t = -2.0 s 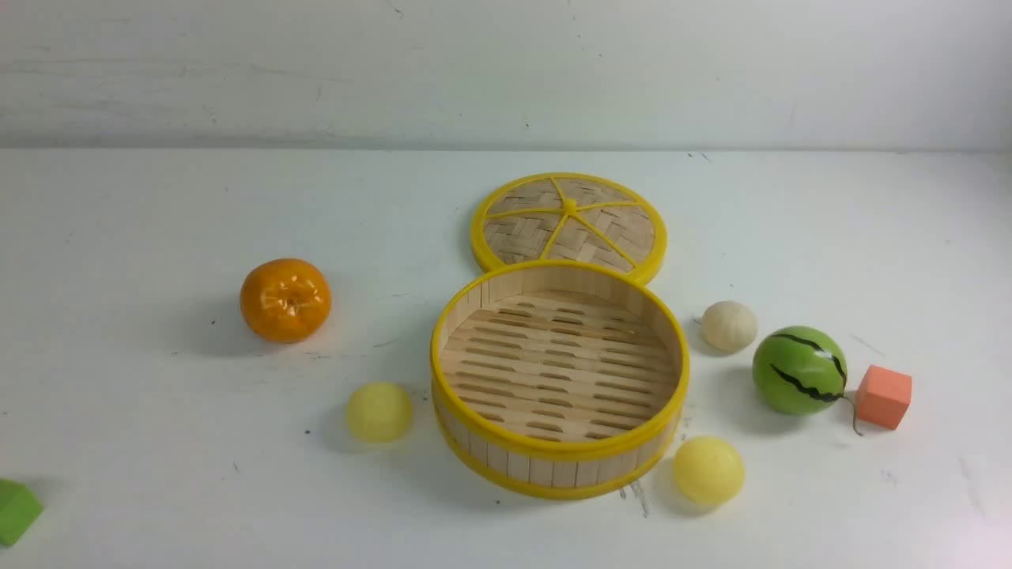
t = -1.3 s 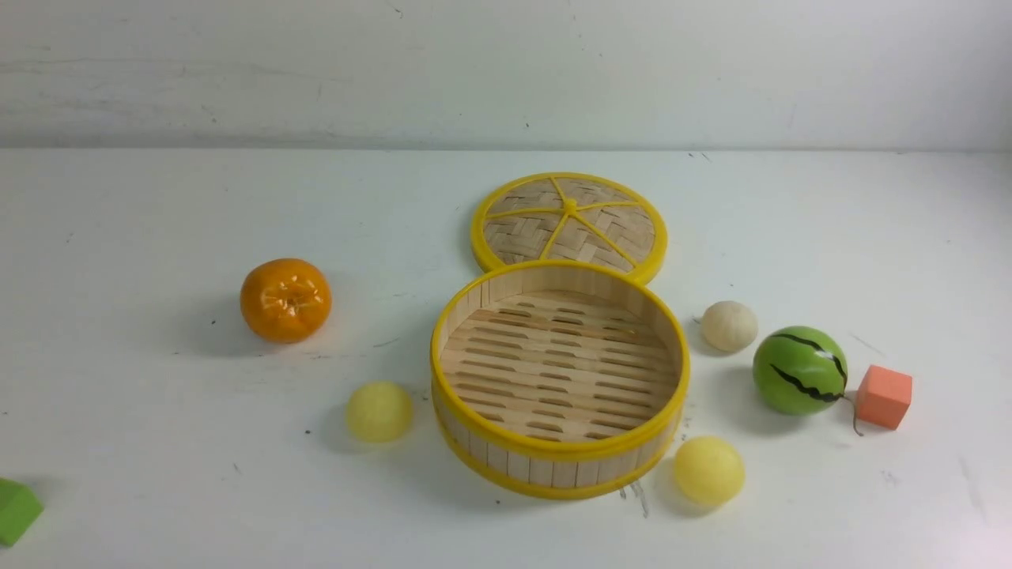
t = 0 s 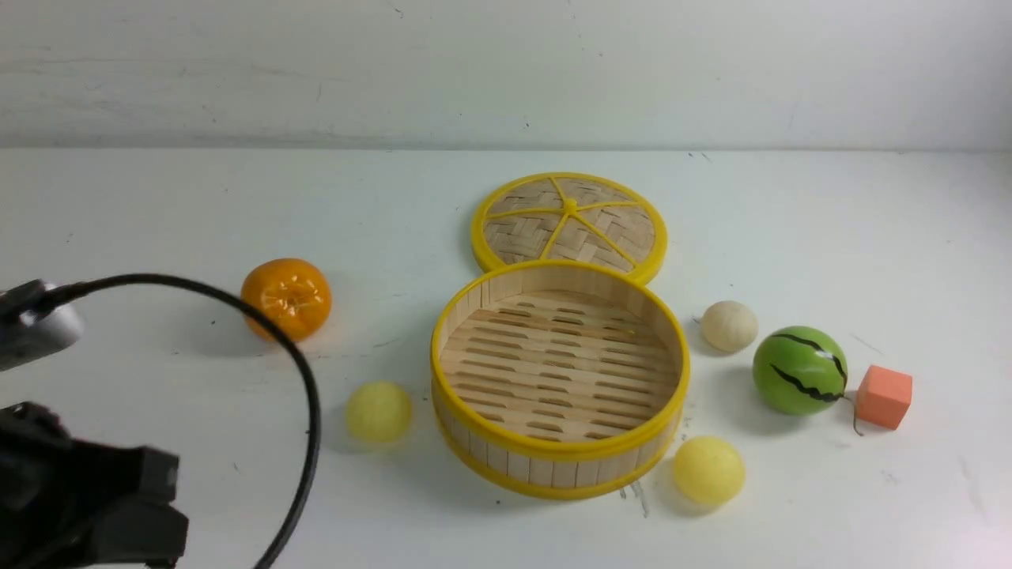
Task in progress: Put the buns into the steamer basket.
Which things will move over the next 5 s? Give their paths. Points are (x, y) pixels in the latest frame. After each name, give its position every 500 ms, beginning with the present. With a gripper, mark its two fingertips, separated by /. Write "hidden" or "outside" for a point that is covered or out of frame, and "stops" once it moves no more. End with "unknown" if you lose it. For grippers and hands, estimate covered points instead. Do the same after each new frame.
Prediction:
yellow bun: (379, 413) (379, 413) (379, 413) (379, 413) (381, 416) (465, 335) (495, 370) stops
robot's left gripper: (160, 541)/(160, 541) (340, 389)/(340, 389) (367, 405)/(378, 408) (366, 383)/(393, 390) (374, 403)/(393, 409) (439, 307)/(439, 307) (496, 358)/(505, 362) (470, 251)/(479, 253) (351, 403)/(351, 403) (203, 522)/(203, 522) (208, 567)/(208, 567)

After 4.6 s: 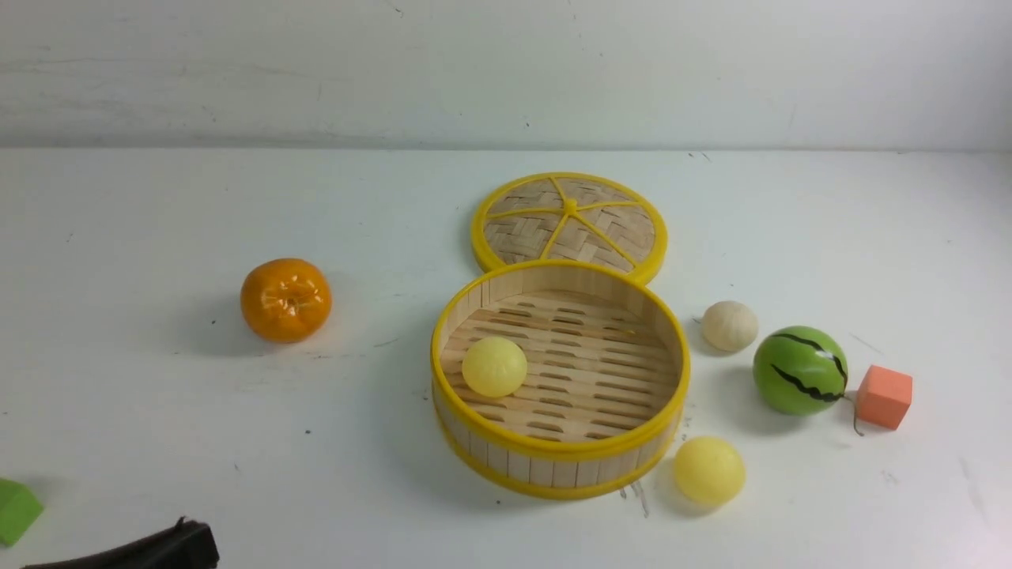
yellow bun: (708, 471) (708, 471) (708, 471) (708, 471) (685, 438) (661, 406) (637, 373) (614, 383) (590, 394) stops
robot's left gripper: (200, 540)/(200, 540) outside outside stops
robot's right gripper: outside (964, 505)/(987, 504) (748, 458)/(768, 454) (698, 443)/(731, 436) (696, 450)/(720, 445) (723, 453)/(723, 453) (646, 345)/(647, 344) (570, 376)/(595, 370) (722, 291)/(761, 289) (718, 300)/(748, 299) (729, 309)/(735, 309)

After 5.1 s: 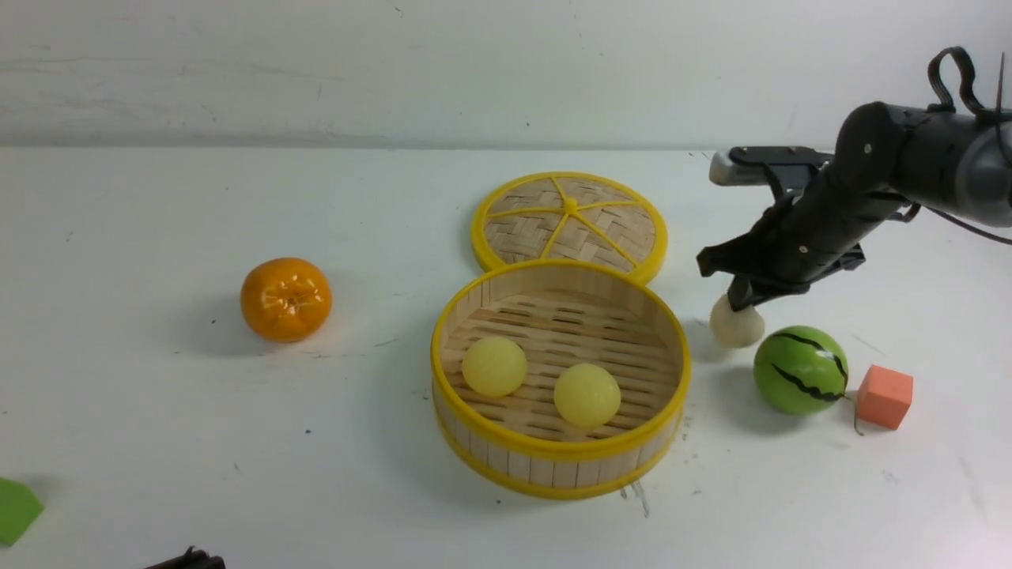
white bun: (737, 321) (595, 307) (572, 310) stops
robot's right gripper: (735, 302)/(736, 302) (587, 275)/(589, 275) (560, 259)/(605, 248) (871, 332)/(876, 331) outside outside outside outside outside stops

